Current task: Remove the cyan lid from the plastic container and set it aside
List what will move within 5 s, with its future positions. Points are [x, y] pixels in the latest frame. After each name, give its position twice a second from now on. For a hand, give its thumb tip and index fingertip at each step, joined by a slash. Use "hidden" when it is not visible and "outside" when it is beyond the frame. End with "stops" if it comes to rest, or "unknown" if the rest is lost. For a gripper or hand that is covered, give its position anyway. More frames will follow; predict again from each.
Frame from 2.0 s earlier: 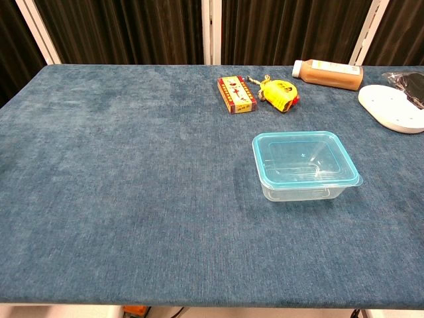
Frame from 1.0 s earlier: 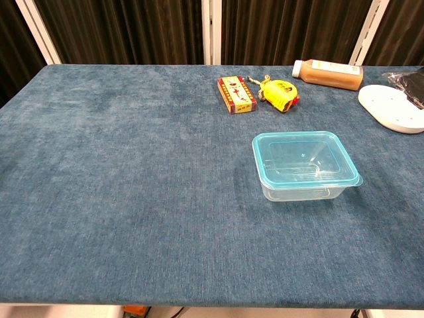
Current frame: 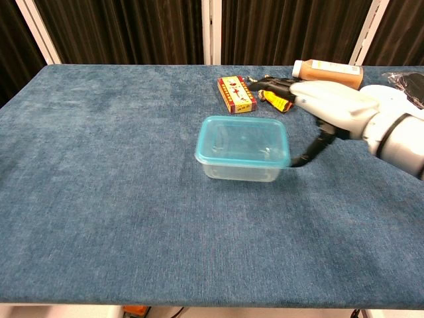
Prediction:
clear plastic container: [242, 149] [236, 147] [236, 147] [236, 147] [236, 147] [236, 147] [238, 146] [248, 140] [249, 145] [248, 148] [246, 147]
cyan plastic lid: [243, 142] [237, 140] [237, 140] [237, 140] [237, 140] [237, 140] [239, 138] [248, 132] [250, 137] [248, 140] [247, 140]
left robot hand: outside outside [103, 120]/[164, 31] [185, 158]/[235, 85] [203, 166]/[240, 103] [211, 168]/[245, 109] [215, 170]/[244, 113] [228, 164]/[248, 107] [229, 168]/[252, 111] [227, 171]/[252, 115] [226, 171]/[251, 115]
right robot hand: [290, 164]/[249, 87] [334, 148]/[301, 64] outside outside outside outside outside [338, 147]/[316, 39] [306, 164]/[281, 68] [296, 170]/[274, 78] [290, 170]/[266, 80]

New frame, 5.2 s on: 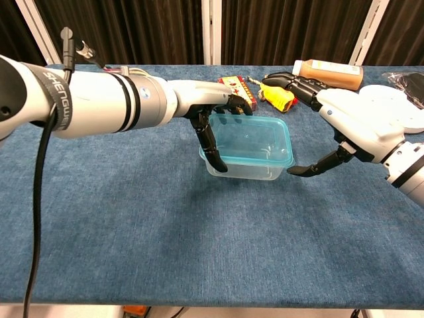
clear plastic container: [246, 147] [245, 146] [244, 146] [247, 145] [249, 145] [251, 148] [255, 152] [260, 153] stops
cyan plastic lid: [246, 140] [246, 138] [245, 137] [248, 134] [250, 127] [251, 123] [261, 92] [300, 61] [364, 77] [366, 123] [366, 152]
left robot hand: [225, 171]/[251, 115] [224, 171]/[250, 113] [223, 171]/[249, 113] [225, 169]/[251, 111] [224, 170]/[256, 110] [212, 161]/[243, 99] [185, 147]/[212, 85] [136, 129]/[157, 67] [70, 117]/[84, 52] [25, 119]/[34, 55] outside
right robot hand: [288, 170]/[262, 81] [285, 166]/[262, 75] [284, 160]/[262, 68] [282, 150]/[264, 83] [283, 134]/[273, 114] [285, 123]/[278, 114] [294, 83]/[288, 74] [333, 43]/[328, 33] [396, 65]/[392, 34] [398, 121]/[396, 33] outside

